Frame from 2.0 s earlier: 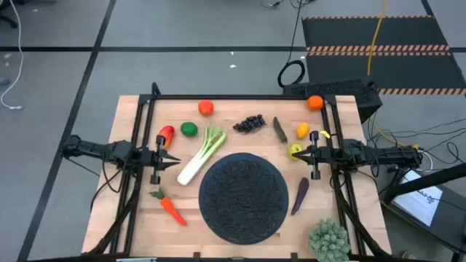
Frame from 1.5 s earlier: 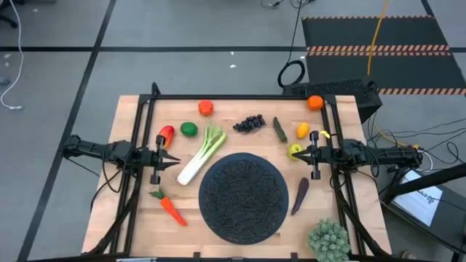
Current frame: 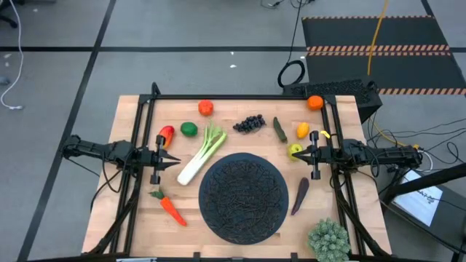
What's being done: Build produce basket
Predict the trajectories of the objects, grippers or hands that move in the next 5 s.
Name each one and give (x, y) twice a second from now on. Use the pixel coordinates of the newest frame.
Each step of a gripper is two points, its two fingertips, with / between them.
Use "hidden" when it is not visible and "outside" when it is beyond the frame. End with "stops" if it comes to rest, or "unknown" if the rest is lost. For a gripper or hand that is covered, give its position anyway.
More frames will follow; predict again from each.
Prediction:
robot's left gripper: (181, 161)/(180, 163) (181, 161)/(180, 163) (181, 161)/(180, 163) (181, 161)/(180, 163) (181, 161)/(180, 163) (181, 161)/(180, 163) (181, 161)/(180, 163) (181, 161)/(180, 163) (169, 149)/(169, 151) (155, 130)/(155, 133) (187, 145)/(187, 147)
robot's right gripper: (291, 156)/(291, 156) (292, 156)/(292, 156) (292, 156)/(292, 156) (292, 156)/(292, 156) (292, 156)/(292, 156) (294, 154)/(294, 154) (303, 143)/(303, 143) (290, 142)/(290, 142) (284, 143)/(284, 143) stops

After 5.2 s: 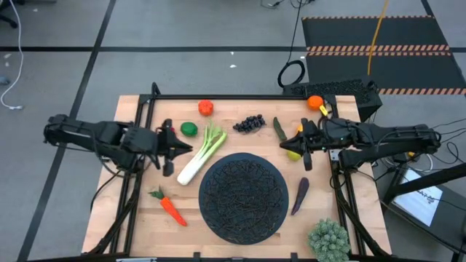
celery bunch: (203, 154) (203, 154) (203, 154) (203, 154) (203, 151) (203, 148) (205, 145) (213, 145) (221, 144) (227, 147) (233, 150)
robot's left gripper: (193, 148)/(194, 150) (200, 136)/(201, 138) (199, 135)/(200, 137) (199, 136)/(204, 145) (204, 140)/(210, 147) (208, 139)/(210, 142) (212, 134)/(212, 135) (211, 129)/(211, 129) (220, 142)/(220, 142) (230, 149)/(230, 149) (229, 149)/(230, 150)
robot's right gripper: (280, 145)/(280, 145) (269, 137)/(270, 136) (252, 130)/(254, 126) (250, 133)/(252, 129) (250, 136)/(252, 132) (250, 136)/(252, 132) (249, 155)/(250, 151) (244, 155)/(246, 150) (238, 162)/(239, 154) (235, 169)/(238, 151) (236, 167)/(238, 152)

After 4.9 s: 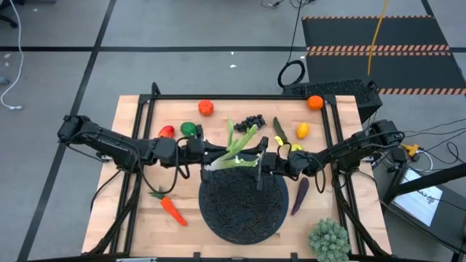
celery bunch: (232, 150) (237, 149) (237, 151) (227, 163) (234, 170) (237, 171) (235, 169) (238, 160) (240, 159) (239, 160) (232, 163)
robot's left gripper: (230, 150)/(230, 150) (232, 149)/(232, 149) (234, 153)/(234, 156) (214, 143)/(217, 158) (201, 141)/(204, 152) (200, 143)/(203, 152) stops
robot's right gripper: (236, 167)/(238, 151) (236, 163)/(238, 154) (236, 165)/(236, 163) (235, 173)/(235, 172) (246, 181)/(246, 180) (248, 183)/(248, 182) (243, 176)/(244, 175) (244, 166)/(244, 165) (245, 166)/(246, 165) (245, 167)/(247, 162) (248, 168)/(250, 160)

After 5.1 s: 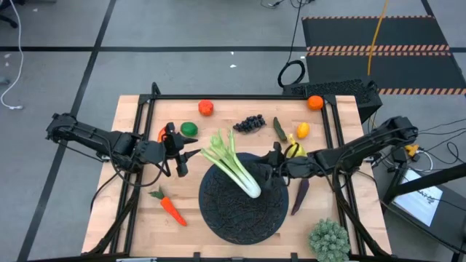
orange carrot: (169, 207) (169, 207) (169, 207) (169, 207) (168, 208) (169, 208) (172, 205) (186, 193) (205, 185) (215, 187) (222, 192)
robot's left gripper: (198, 141)/(201, 149) (196, 153)/(197, 162) (185, 181)/(185, 191) (175, 210)/(173, 220) (176, 208)/(174, 216) (176, 206)/(173, 213) (179, 208)/(177, 213) (194, 191)/(193, 195) (212, 182)/(210, 187) (225, 184)/(224, 189) (227, 190)/(225, 196)
robot's right gripper: (251, 169)/(253, 161) (260, 174)/(261, 166) (263, 182)/(264, 174) stops

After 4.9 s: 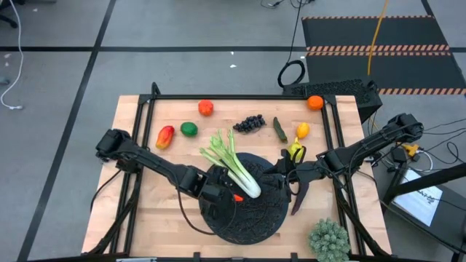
robot's left gripper: (226, 190)/(225, 196) (227, 187)/(225, 196) (223, 163)/(223, 173) (200, 139)/(203, 149) stops
robot's right gripper: (263, 181)/(264, 173) (263, 181)/(264, 173) (267, 182)/(269, 174) (278, 183)/(280, 175) (296, 187)/(294, 179) (303, 199)/(297, 189) (306, 198)/(298, 188) (305, 195)/(300, 190) (307, 197)/(304, 191) (316, 204)/(314, 198) (305, 205)/(305, 198)

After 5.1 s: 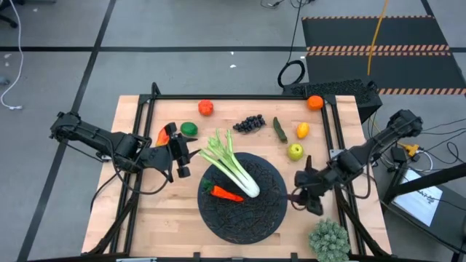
purple eggplant: (297, 199) (271, 187) (253, 185) (252, 204) (252, 213) stops
robot's left gripper: (198, 139)/(201, 149) (201, 141)/(204, 151) (201, 141)/(204, 151) (201, 141)/(203, 151) (201, 141)/(203, 151) (199, 141)/(201, 151) (189, 133)/(192, 142) (169, 134)/(175, 141) (156, 133)/(171, 141) (156, 131)/(170, 138) (159, 134)/(170, 139)
robot's right gripper: (298, 204)/(298, 198) (272, 191)/(271, 184) (257, 189)/(257, 182) (261, 202)/(260, 194) (261, 203)/(260, 192) (257, 188)/(257, 177) (265, 169)/(266, 160) (269, 168)/(270, 159) stops

